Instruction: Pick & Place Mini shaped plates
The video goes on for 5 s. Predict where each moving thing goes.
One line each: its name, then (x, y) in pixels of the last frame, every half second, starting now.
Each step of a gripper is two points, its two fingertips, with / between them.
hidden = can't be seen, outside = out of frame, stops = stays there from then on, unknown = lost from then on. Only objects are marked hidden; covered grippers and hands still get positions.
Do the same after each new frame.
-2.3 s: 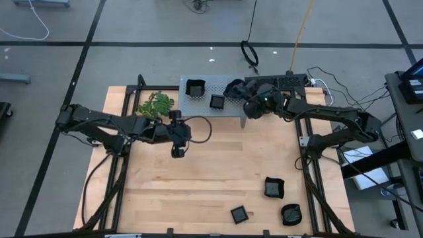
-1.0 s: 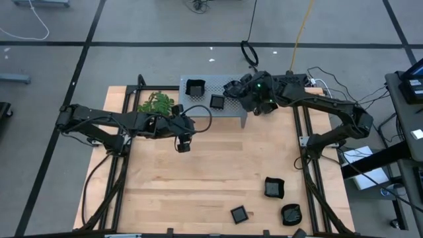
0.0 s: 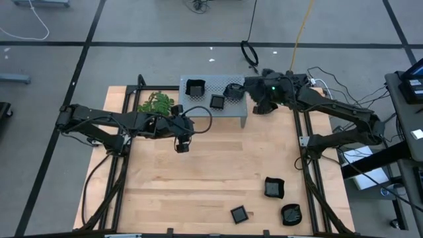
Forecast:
flared square black mini plate: (266, 105) (266, 105) (266, 105) (266, 105) (267, 106) (267, 111) (264, 132) (244, 151) (228, 162) (224, 169) (223, 175)
robot's left gripper: (195, 123)/(196, 131) (194, 123)/(196, 132) (194, 123)/(196, 132) (195, 123)/(197, 131) (195, 123)/(197, 131) (195, 123)/(197, 132) (195, 123)/(197, 131) (195, 123)/(197, 131) (195, 127)/(198, 135) (196, 132)/(198, 139) (204, 149)/(206, 156)
robot's right gripper: (248, 91)/(249, 85) (263, 95)/(266, 91) (259, 106)/(266, 102) (258, 106)/(264, 102) (259, 108)/(263, 105) (263, 109)/(263, 109) (261, 134)/(261, 134) (239, 159)/(239, 159) (223, 167)/(223, 167) (221, 167)/(221, 163) (237, 164)/(236, 158)

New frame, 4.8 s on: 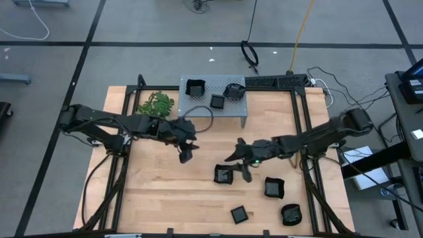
flared square black mini plate: (223, 175) (223, 175) (223, 175) (216, 176) (224, 177) (228, 146) (211, 110) (198, 88) stops
robot's left gripper: (197, 140)/(199, 147) (215, 156)/(219, 161) (213, 161)/(218, 165) (212, 169)/(217, 173) (221, 171)/(221, 171) (230, 143)/(230, 143) (205, 87)/(205, 87) (190, 80)/(191, 80) (188, 79)/(191, 79) (205, 75)/(209, 77) (215, 99)/(218, 102)
robot's right gripper: (225, 168)/(225, 161) (257, 162)/(256, 156) (266, 161)/(265, 155) (266, 161)/(265, 155) (266, 161)/(265, 155) (266, 161)/(265, 155) (262, 156)/(262, 150) (260, 144)/(261, 138) (261, 145)/(261, 138) (276, 170)/(275, 164) (276, 182)/(274, 176)

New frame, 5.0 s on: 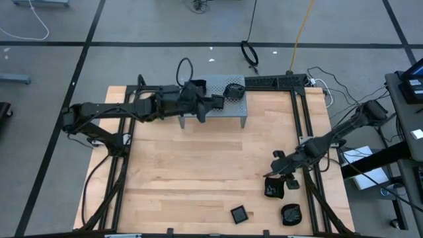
flared square black mini plate: (274, 188) (269, 181) (253, 168) (221, 155) (213, 154) (212, 154) (212, 154) (212, 154) (214, 148) (218, 131) (213, 103)
robot's left gripper: (215, 99)/(218, 102) (218, 108)/(220, 112) (220, 120)/(221, 124) (219, 120)/(221, 124) (219, 120)/(221, 124) (211, 138)/(213, 143) (210, 160)/(209, 167) (210, 159)/(209, 165) (209, 160)/(208, 166) (216, 160)/(216, 160) (214, 105)/(214, 105)
robot's right gripper: (276, 182)/(274, 176) (275, 183)/(275, 182) (254, 160)/(254, 160) (219, 150)/(219, 150) (214, 146)/(214, 145) (223, 144)/(224, 139) (255, 135)/(256, 130) (263, 137)/(264, 132) (261, 139)/(262, 134) (260, 139)/(261, 134) (257, 129)/(259, 125)

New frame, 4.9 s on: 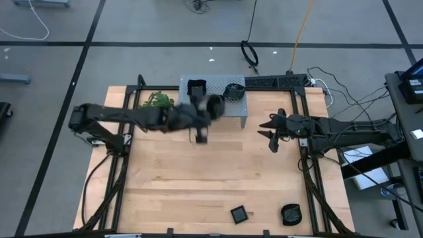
flared square black mini plate: (215, 106) (205, 94) (197, 85) stops
rounded black mini plate: (291, 215) (291, 215) (291, 215) (291, 215) (291, 215) (291, 215) (291, 215) (291, 215) (291, 215) (291, 215) (278, 206)
robot's left gripper: (218, 118)/(218, 118) (202, 93)/(202, 93) (196, 92)/(196, 92) (195, 93)/(195, 93) (196, 92)/(197, 96) (202, 90)/(203, 94) (215, 106)/(217, 110) (218, 128)/(220, 131) (218, 137)/(220, 140) stops
robot's right gripper: (258, 131)/(259, 127) (255, 125)/(257, 121) (256, 122)/(258, 118) (256, 122)/(258, 118) (256, 123)/(258, 118) (265, 158)/(264, 154) (285, 191)/(283, 187) (292, 204)/(288, 198) (291, 209)/(286, 203) (287, 208)/(286, 207) (278, 206)/(278, 206)

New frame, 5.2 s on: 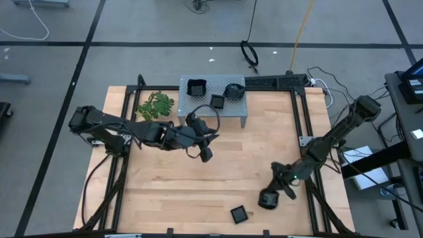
rounded black mini plate: (268, 199) (247, 152) (245, 108) (242, 96) (239, 90) (236, 87) stops
robot's left gripper: (218, 132)/(219, 136) (207, 105)/(209, 109) (199, 86)/(201, 90) (192, 72)/(195, 76) (190, 67)/(193, 70) (188, 65)/(191, 68) (188, 68)/(191, 71) (194, 77)/(196, 79) stops
robot's right gripper: (267, 192)/(267, 192) (249, 147)/(249, 147) (249, 99)/(249, 99) (246, 82)/(246, 82) (242, 77)/(242, 77) (241, 79)/(242, 76) (240, 98)/(241, 93) (237, 102)/(238, 96) (237, 96)/(237, 91) (241, 93)/(241, 88) (238, 97)/(239, 91)

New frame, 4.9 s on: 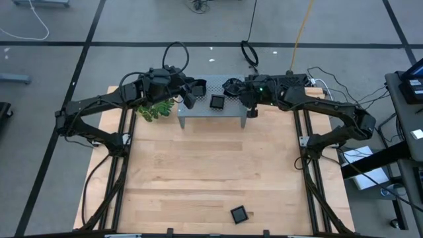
small square black mini plate: (239, 214) (239, 214) (239, 214) (239, 214) (239, 214) (239, 214) (239, 214) (239, 214) (235, 196) (229, 157) (223, 118)
robot's left gripper: (195, 78)/(197, 81) (195, 78)/(197, 81) (195, 78)/(197, 81) (196, 82)/(198, 84) (196, 101)/(198, 105) (194, 122)/(196, 125) (194, 141)/(195, 144) (192, 151)/(193, 155) (192, 148)/(192, 152) (166, 113)/(167, 117) (155, 114)/(156, 118)
robot's right gripper: (239, 97)/(239, 92) (235, 98)/(236, 92) (235, 97)/(236, 95) (242, 126)/(243, 121) (243, 174)/(242, 169) (240, 201)/(238, 196) (238, 210)/(236, 205) (238, 211)/(238, 209) (235, 193)/(235, 193) (231, 127)/(231, 127) (226, 98)/(226, 98)

